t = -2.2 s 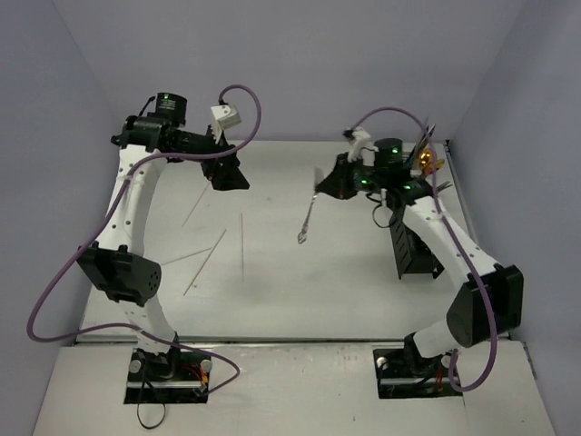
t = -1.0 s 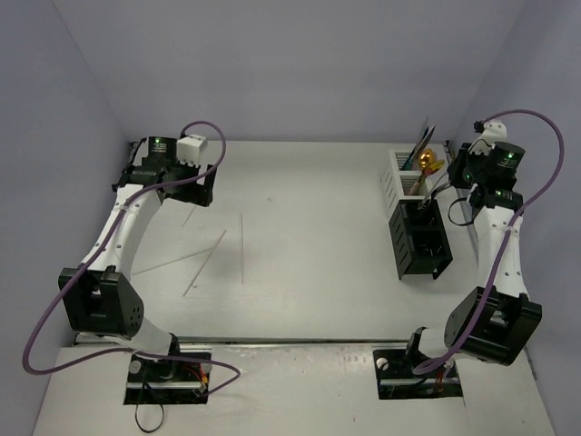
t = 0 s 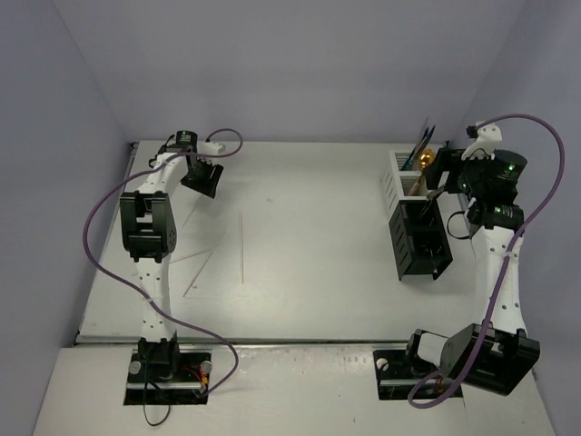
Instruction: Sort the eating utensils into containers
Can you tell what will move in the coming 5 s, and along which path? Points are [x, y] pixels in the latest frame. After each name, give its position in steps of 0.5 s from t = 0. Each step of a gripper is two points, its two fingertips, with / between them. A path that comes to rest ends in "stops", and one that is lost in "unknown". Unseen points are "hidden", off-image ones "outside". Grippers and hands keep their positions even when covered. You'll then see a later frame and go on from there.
white chopstick: [197, 202] [195, 200] [192, 206] [208, 200] [224, 198] hidden hidden [429, 189] [440, 208] [440, 216] [441, 224]
robot's left gripper: [204, 191]/[214, 196] [200, 186]/[207, 188] [202, 197]/[202, 197] [206, 166]/[206, 166] [242, 213]/[242, 213] [260, 227]/[260, 227] [239, 215]/[255, 204] [184, 181]/[206, 175] [182, 190]/[205, 186] [199, 214]/[220, 217] [231, 251]/[245, 254]
robot's right gripper: [425, 168]/[450, 167] [407, 167]/[437, 160] [399, 160]/[422, 152] [322, 192]/[332, 168] [256, 256]/[246, 237] [241, 254]/[238, 251] [245, 247]/[245, 247] [419, 167]/[419, 167] [450, 192]/[450, 192] [446, 200]/[446, 200] [435, 199]/[453, 205]

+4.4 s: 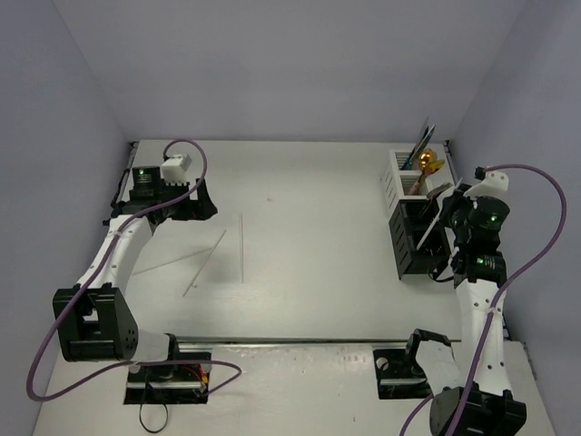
white chopstick: [439, 214] [440, 223] [441, 230] stops
white chopstick: [241, 248] [241, 248] [241, 248] [237, 247] [255, 237] [265, 242] [267, 249] hidden hidden [444, 195] [446, 215]
robot's left gripper: [193, 209]/[217, 210] [228, 247]/[244, 251] [237, 239]/[244, 240] [242, 228]/[242, 228] [264, 221]/[264, 221] [278, 221]/[278, 221] [278, 228]/[278, 228] [267, 234]/[284, 228] [205, 197]/[228, 190] [201, 214]/[226, 212] [194, 220]/[220, 221]
robot's right gripper: [446, 200]/[446, 200] [435, 201]/[452, 207] [441, 181]/[460, 185] [437, 173]/[454, 171] [348, 189]/[355, 174] [280, 252]/[274, 237] [273, 264]/[264, 254] [263, 257]/[263, 256] [360, 178]/[361, 178] [449, 188]/[450, 188] [454, 199]/[455, 199]

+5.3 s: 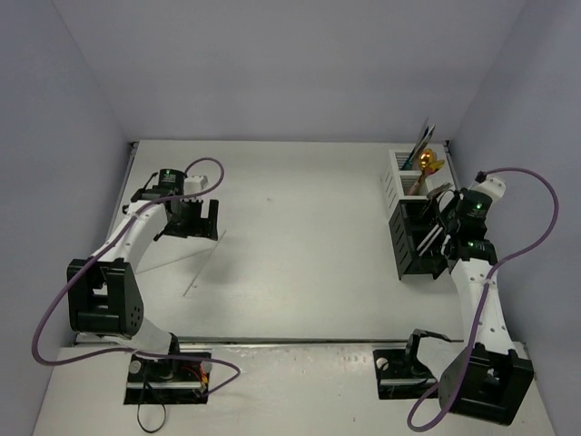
white chopstick: [204, 263] [204, 263] [218, 257] [238, 250] [259, 242] [273, 243] [282, 247] [353, 221] [440, 200] [445, 217] [440, 228]
robot's left gripper: [190, 236]/[216, 238] [206, 255]/[221, 260] [211, 263]/[217, 265] [238, 247]/[238, 247] [269, 235]/[269, 235] [275, 245]/[275, 245] [267, 254]/[279, 246] [202, 192]/[224, 191] [192, 204]/[216, 213] [188, 212]/[210, 225] [188, 242]/[198, 253]
robot's right gripper: [448, 211]/[448, 211] [440, 201]/[457, 210] [444, 177]/[463, 181] [381, 173]/[392, 164] [280, 263]/[274, 250] [272, 278]/[262, 269] [264, 269]/[264, 269] [368, 182]/[368, 182] [453, 177]/[453, 177] [462, 197]/[462, 197] [452, 204]/[467, 213]

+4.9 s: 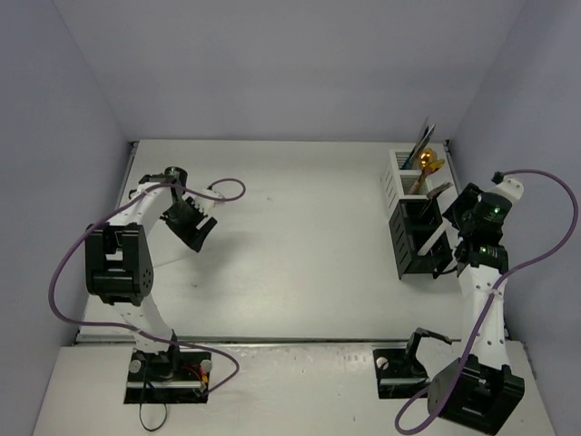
white chopstick: [172, 262] [173, 263] [191, 249] [237, 202] [264, 214] [269, 213] [273, 202] [312, 189] [438, 174] [442, 217] [442, 224]
robot's left gripper: [189, 239]/[200, 250] [185, 257]/[188, 261] [207, 255]/[207, 255] [247, 179]/[247, 179] [271, 197]/[271, 197] [274, 199]/[274, 199] [276, 187]/[276, 187] [261, 170]/[273, 178] [198, 166]/[226, 171] [191, 185]/[219, 190] [188, 186]/[217, 192]
robot's right gripper: [454, 206]/[467, 214] [448, 174]/[474, 183] [409, 161]/[440, 160] [326, 179]/[347, 170] [265, 203]/[279, 190] [262, 198]/[273, 188] [263, 197]/[270, 191] [276, 195]/[276, 195] [430, 170]/[430, 170] [452, 192]/[452, 192] [448, 209]/[448, 209]

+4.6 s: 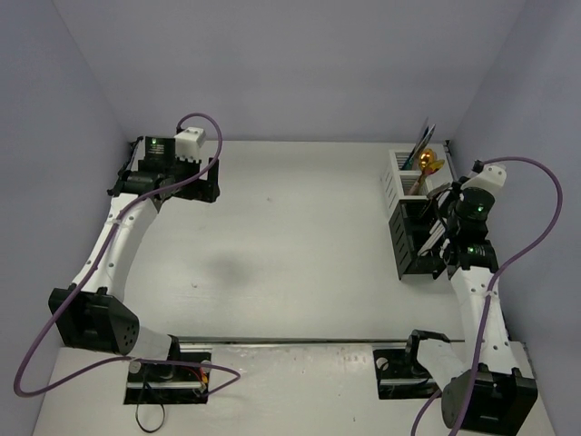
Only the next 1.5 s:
robot's left gripper: [190, 186]/[219, 192] [188, 186]/[217, 192] [182, 192]/[211, 196] [170, 194]/[199, 195]
robot's right gripper: [453, 194]/[453, 194] [447, 212]/[447, 212] [429, 188]/[460, 200] [348, 154]/[378, 147]

